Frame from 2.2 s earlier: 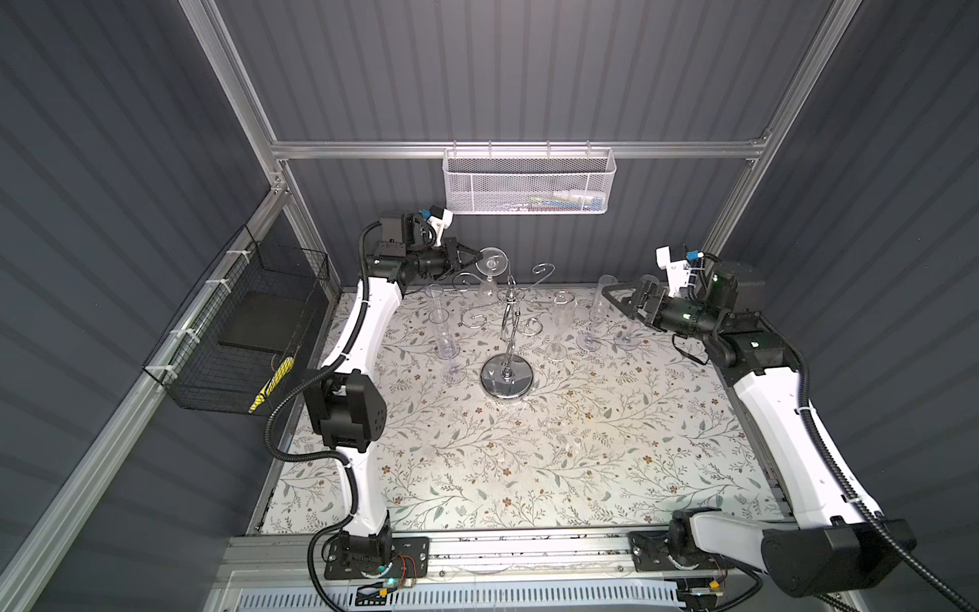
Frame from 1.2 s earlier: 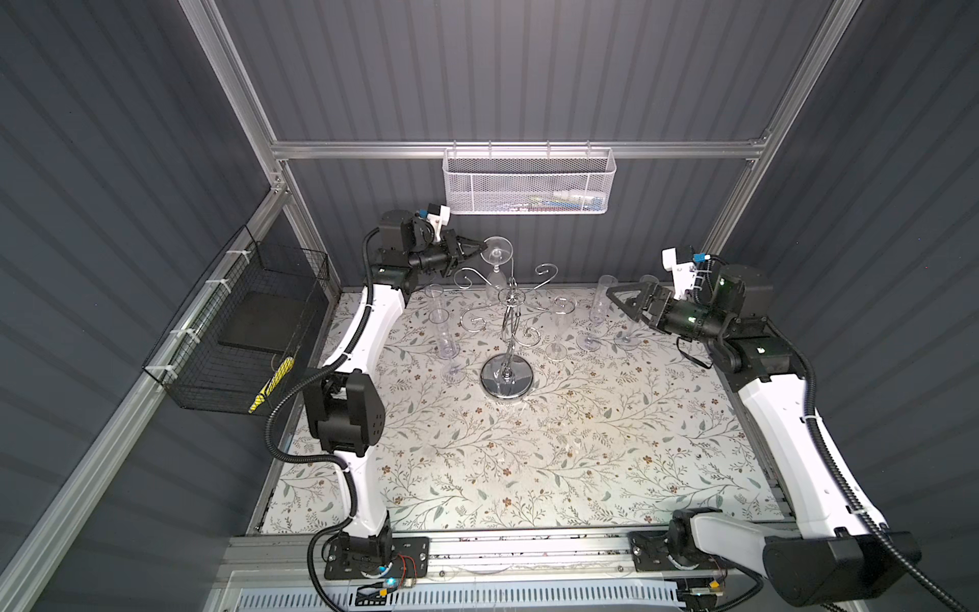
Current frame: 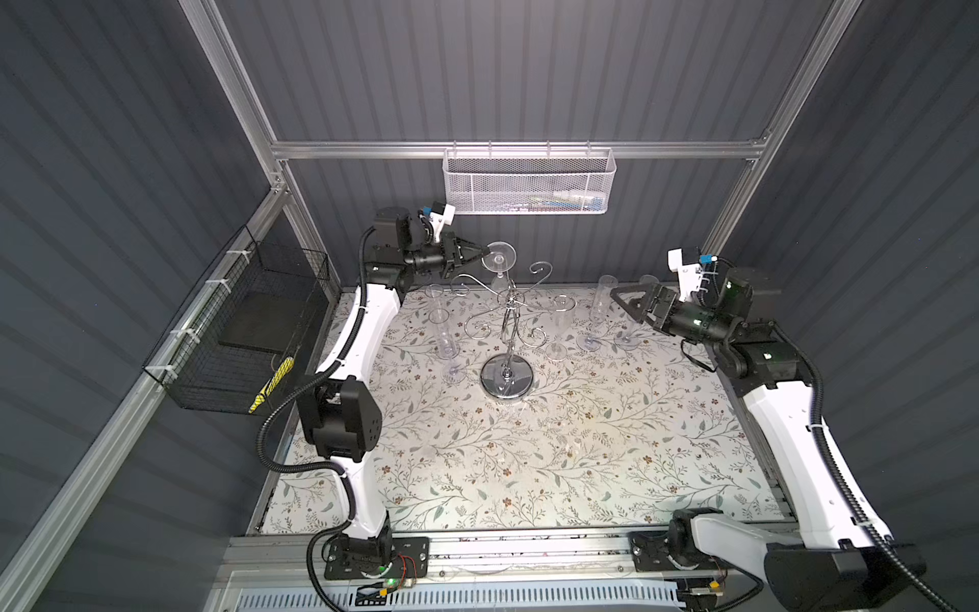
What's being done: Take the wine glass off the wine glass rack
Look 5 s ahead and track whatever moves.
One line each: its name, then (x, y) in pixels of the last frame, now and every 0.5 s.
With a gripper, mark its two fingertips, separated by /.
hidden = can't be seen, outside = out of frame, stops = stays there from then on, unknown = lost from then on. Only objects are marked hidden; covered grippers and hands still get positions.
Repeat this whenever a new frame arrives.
clear wine glass: (500, 275) (486, 275) (485, 285) (474, 281) (460, 275) (446, 268) (504, 266) (565, 272) (598, 282) (607, 284) (610, 287)
robot's left gripper: (486, 250)/(486, 249) (471, 248)/(471, 247) (469, 261)/(469, 260) (457, 258)/(458, 257) (441, 258)/(442, 257) (436, 248)/(437, 248) (481, 251)/(482, 252) (568, 298)/(570, 301) (610, 332)/(611, 335) (619, 338)/(619, 341) (621, 343)/(622, 346)
robot's right gripper: (612, 292)/(630, 302) (615, 294)/(633, 304) (618, 298)/(636, 308) (620, 299)/(638, 309) (621, 299)/(639, 309) (627, 294)/(646, 305) (631, 285)/(649, 296) (635, 274)/(648, 284) (627, 302)/(632, 310) (620, 313)/(621, 320) (610, 319)/(610, 322)

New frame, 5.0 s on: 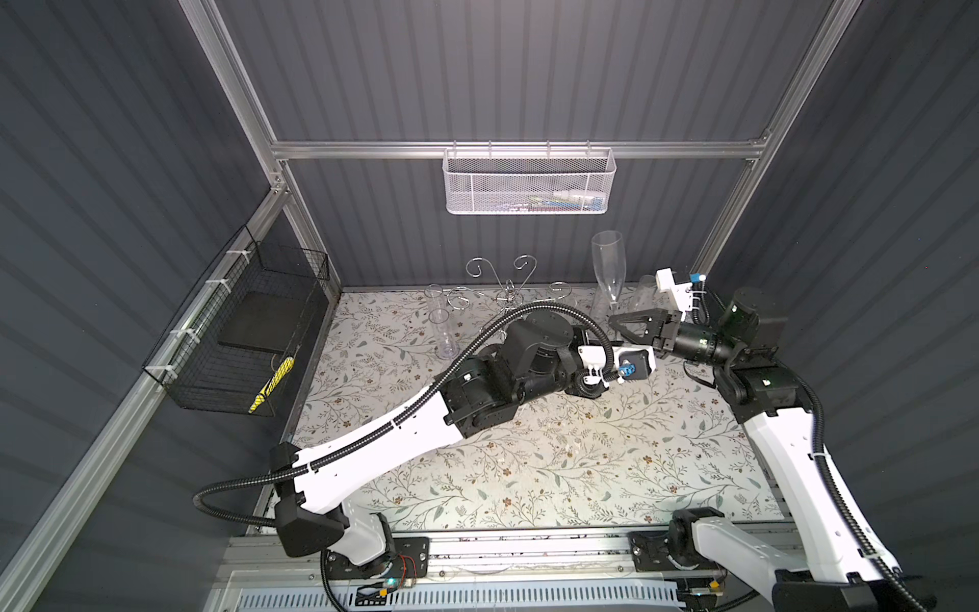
clear wine glass: (610, 288) (607, 288) (612, 290) (589, 317) (570, 337) (561, 345) (525, 367) (465, 385) (459, 391) (454, 385) (453, 381)
robot's left gripper: (621, 344)/(622, 347) (620, 343)/(622, 355) (571, 295)/(604, 330) (560, 293)/(591, 316) (561, 309)/(586, 324) (566, 308)/(582, 317) (530, 329)/(548, 345) (442, 358)/(467, 369) (448, 367)/(473, 373) (442, 362)/(466, 365) (443, 358)/(466, 360)
robot's right gripper: (610, 320)/(610, 322) (605, 322)/(606, 323) (614, 329)/(616, 329) (587, 356)/(589, 353) (567, 377)/(568, 374) (561, 382)/(562, 379) (579, 378)/(604, 351) (607, 364)/(645, 344) (608, 367)/(649, 351) (613, 353)/(656, 344) (616, 349)/(658, 341)

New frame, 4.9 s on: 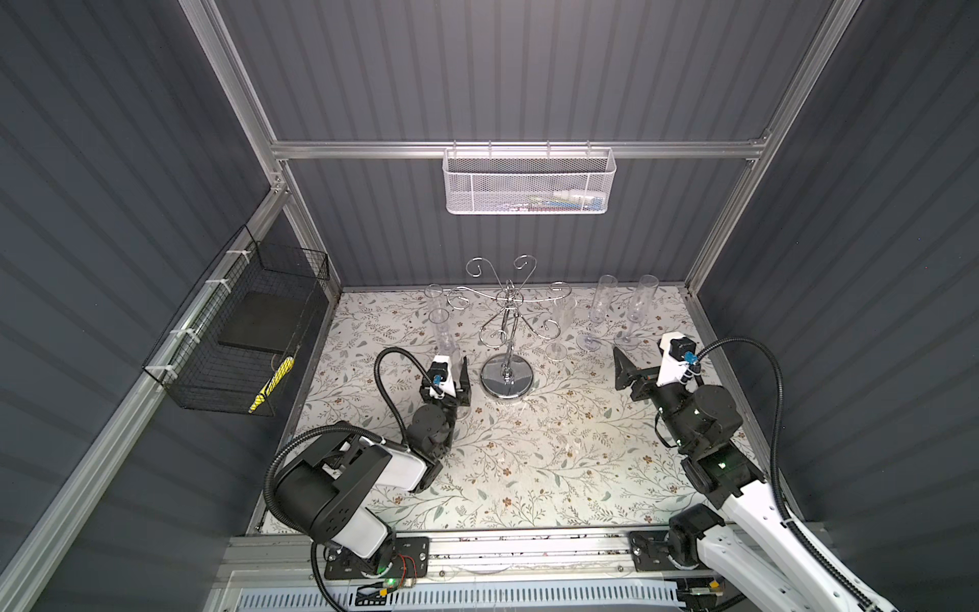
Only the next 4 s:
robot's left gripper: (442, 357)/(464, 359) (446, 357)/(468, 359) (439, 357)/(475, 360) (423, 348)/(466, 351) (383, 340)/(434, 341) (369, 388)/(407, 385) (379, 371)/(416, 370) stops
robot's right gripper: (616, 348)/(658, 341) (618, 348)/(660, 341) (621, 347)/(664, 340) (629, 349)/(673, 342) (643, 339)/(688, 340) (637, 353)/(675, 358) (641, 353)/(678, 358) (638, 367)/(676, 372) (637, 363)/(675, 368)

